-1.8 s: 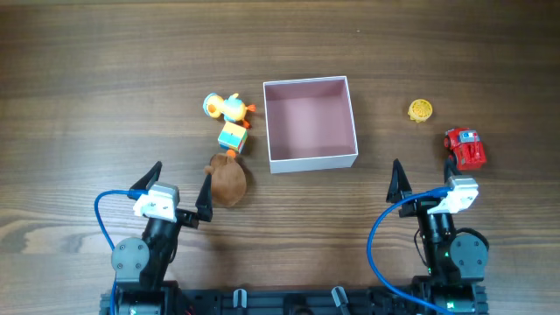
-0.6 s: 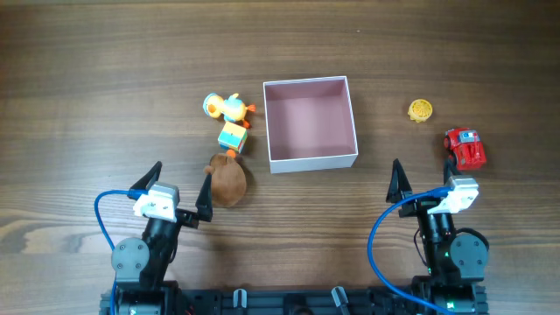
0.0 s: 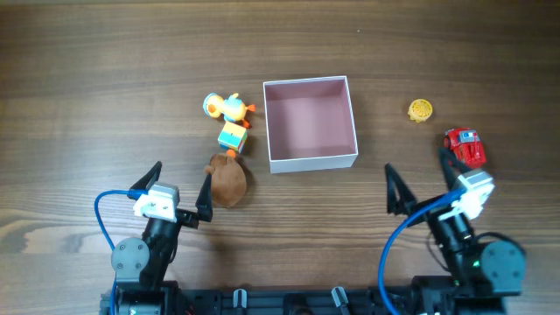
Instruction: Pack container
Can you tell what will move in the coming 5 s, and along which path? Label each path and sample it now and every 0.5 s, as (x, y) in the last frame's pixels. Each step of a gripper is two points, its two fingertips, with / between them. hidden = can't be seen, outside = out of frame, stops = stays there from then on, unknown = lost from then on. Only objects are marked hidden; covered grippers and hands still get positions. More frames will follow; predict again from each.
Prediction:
red toy truck: (465, 149) (465, 149) (465, 149) (465, 149) (465, 149) (465, 149) (465, 149) (468, 149) (469, 149) (472, 150) (477, 139)
robot's right gripper: (388, 165)/(435, 148) (421, 104)/(475, 93) (484, 100)/(545, 94) (477, 125)/(529, 121) (462, 140)/(509, 135) (448, 147)/(489, 143) (450, 145)/(488, 142) (461, 146)/(495, 148) (461, 146)/(492, 147) (467, 147)/(485, 146) (468, 144)/(486, 144)

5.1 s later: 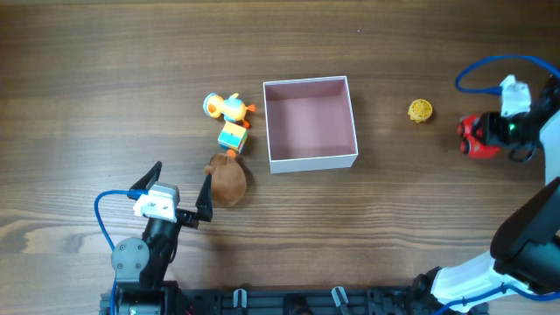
red toy truck: (479, 136) (418, 92) (343, 113) (332, 128) (323, 139) (320, 143) stops
robot's right gripper: (474, 132)/(491, 133) (411, 89)/(431, 83) (331, 112)/(350, 109) (322, 122)/(339, 120) (319, 119)/(347, 115) (425, 67)/(476, 73) (422, 98)/(465, 108) (408, 95)/(447, 106) (407, 95)/(444, 107) (402, 103)/(440, 112) (400, 109)/(437, 117)

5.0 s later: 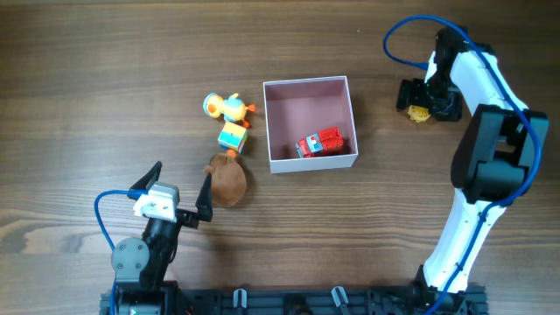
small round yellow toy: (420, 110) (420, 110) (418, 94) (386, 88) (329, 95) (320, 101) (328, 107) stops
robot's left gripper: (160, 164)/(207, 175) (160, 164)/(207, 175) (160, 164)/(207, 175) (160, 164)/(207, 175) (160, 164)/(207, 175) (160, 164)/(207, 175) (160, 164)/(207, 175) (160, 164)/(207, 175) (160, 164)/(207, 175) (160, 164)/(207, 175) (177, 165)/(219, 180)
robot's right gripper: (400, 109)/(437, 117) (409, 109)/(429, 112) (413, 108)/(431, 111) (363, 85)/(383, 83) (311, 95)/(332, 91) (309, 88)/(331, 83) (298, 82)/(326, 78) (296, 83)/(341, 78) (406, 81)/(451, 89) (401, 79)/(445, 85) (404, 40)/(447, 46)

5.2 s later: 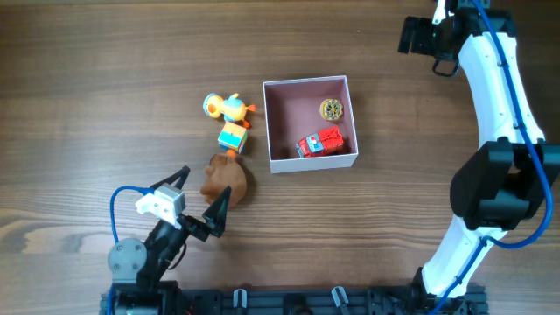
brown plush animal: (225, 179) (225, 179) (225, 179) (225, 179) (225, 179) (225, 179) (225, 179) (227, 179) (234, 167) (260, 131) (305, 104)
robot's left gripper: (186, 169)/(227, 187) (169, 178)/(216, 200) (183, 163)/(232, 167) (214, 169)/(259, 177) (193, 179)/(236, 175) (206, 186)/(247, 190) (207, 186)/(249, 192) (214, 182)/(248, 186) (231, 182)/(237, 183) (236, 133)/(252, 136) (304, 104)/(322, 112)

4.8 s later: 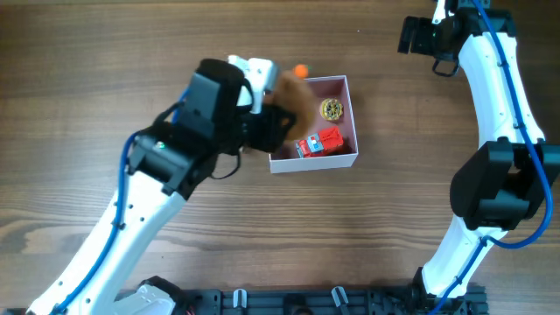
brown plush animal: (291, 104) (326, 105) (304, 116) (295, 120) stops
robot's left gripper: (273, 112)/(290, 116) (305, 97)/(341, 110) (243, 88)/(288, 97) (187, 144)/(231, 134) (204, 138)/(245, 138) (207, 136)/(247, 140) (213, 135)/(242, 140) (217, 133)/(245, 138) (223, 134)/(239, 137) (220, 118)/(240, 122) (315, 108)/(339, 125)

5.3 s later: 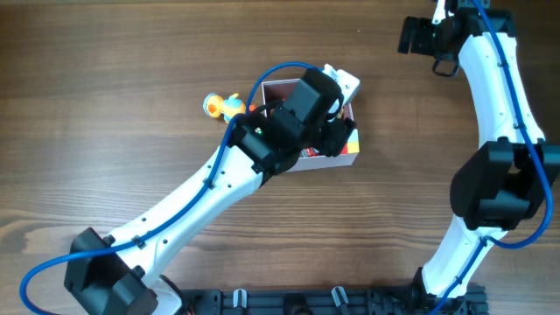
red toy truck: (322, 143) (322, 143) (325, 135) (325, 134) (325, 134) (326, 134) (326, 134) hidden (304, 117) hidden (301, 121)
small round yellow toy: (333, 109) hidden (332, 108) (332, 108) (332, 108) (332, 108) (332, 108) (324, 105) (311, 96) (307, 91) (307, 91)
brown plush animal: (295, 120) (295, 120) (296, 119) (297, 118) (297, 119) (297, 120) (296, 121) (288, 116) (275, 106) (274, 106) hidden
multicoloured puzzle cube: (345, 140) (346, 141) hidden hidden hidden (345, 141) (344, 141) hidden hidden hidden (317, 126)
white box with pink interior: (310, 123) (310, 123) (310, 123) (310, 123) (310, 123) (310, 123) (310, 123) (302, 119) (289, 113) stops
robot's left gripper: (327, 106)/(353, 125) (337, 124)/(354, 136) (341, 143)/(369, 167) (342, 144)/(357, 156) (376, 140)/(376, 140) (395, 133)/(395, 133) (373, 128)/(373, 128) (357, 131)/(357, 131) (330, 121)/(330, 121) (274, 98)/(308, 109) (234, 135)/(279, 137)

